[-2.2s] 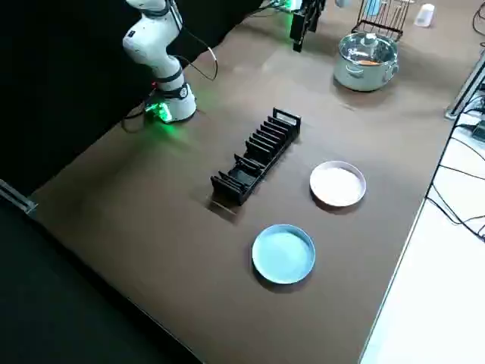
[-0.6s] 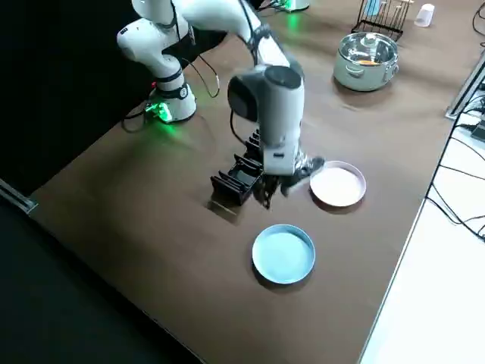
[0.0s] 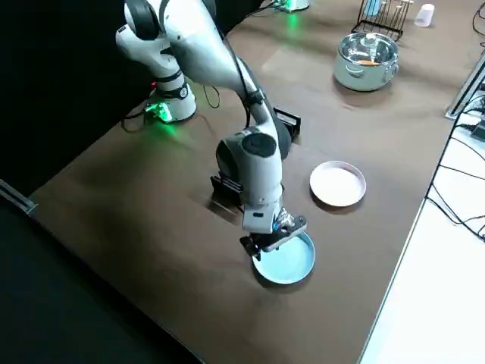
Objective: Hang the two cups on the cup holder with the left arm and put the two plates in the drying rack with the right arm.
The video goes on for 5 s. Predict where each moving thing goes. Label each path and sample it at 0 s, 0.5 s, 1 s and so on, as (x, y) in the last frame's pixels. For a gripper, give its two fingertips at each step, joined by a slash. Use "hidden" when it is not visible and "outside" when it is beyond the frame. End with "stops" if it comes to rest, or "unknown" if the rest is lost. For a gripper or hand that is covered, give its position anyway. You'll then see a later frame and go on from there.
light blue plate: (283, 254) (283, 254) (283, 254) (287, 230) (291, 202) (290, 178) (269, 170) (248, 162) (238, 160) (238, 165) (237, 170)
light blue cup: (372, 5) (372, 5) (372, 5) hidden hidden hidden hidden hidden hidden hidden (391, 6)
left gripper: (254, 260)/(261, 255) (254, 268)/(260, 263) (253, 276)/(259, 271) (260, 250)/(265, 246) (269, 219)/(273, 215) (273, 191)/(276, 188) (261, 180)/(264, 177) (249, 169)/(252, 166) (246, 165)/(248, 162) (248, 169)/(250, 164) (251, 172)/(253, 165)

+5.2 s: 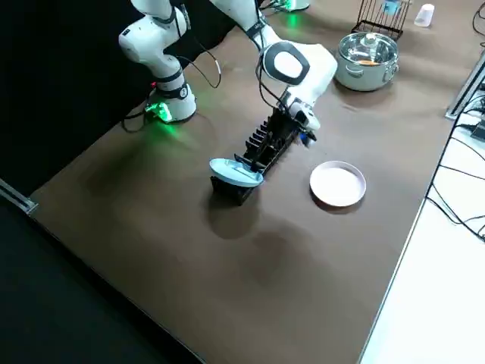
pale pink plate: (338, 184) (338, 184) (338, 184) (338, 184) (330, 172) (319, 158) (309, 144) (290, 142) (269, 141) (250, 141) (252, 146)
white cup: (424, 15) (424, 15) (424, 15) (424, 15) (425, 15) (426, 15) (427, 14) hidden hidden hidden (411, 0)
left gripper: (252, 173)/(254, 166) (276, 184)/(282, 177) (299, 195)/(309, 189) (310, 200)/(317, 194) (308, 188)/(313, 183) (302, 173)/(306, 168) (296, 157)/(299, 154) (281, 150)/(284, 147) (264, 146)/(266, 143) (248, 141)/(250, 138) (250, 145)/(252, 141)
right gripper: outside outside outside (416, 9)/(421, 2) (419, 11)/(424, 4) (422, 14)/(427, 7) (425, 16)/(430, 10) outside outside outside outside

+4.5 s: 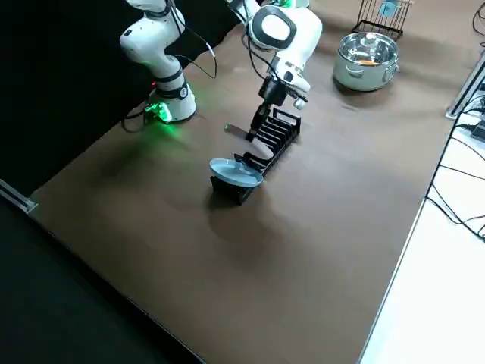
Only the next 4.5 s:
pale pink plate: (249, 141) (252, 146) (251, 150) (250, 153) stops
white cup: hidden (411, 0) (410, 1) (408, 3) (407, 4) (403, 10) stops
left gripper: (248, 141)/(250, 138) (250, 145)/(252, 141) (256, 144)/(257, 139) (262, 141)/(264, 136) (271, 135)/(272, 128) (293, 102)/(297, 96) (297, 70)/(301, 65) (300, 38)/(303, 34) (295, 30)/(298, 27) (289, 28)/(293, 26)

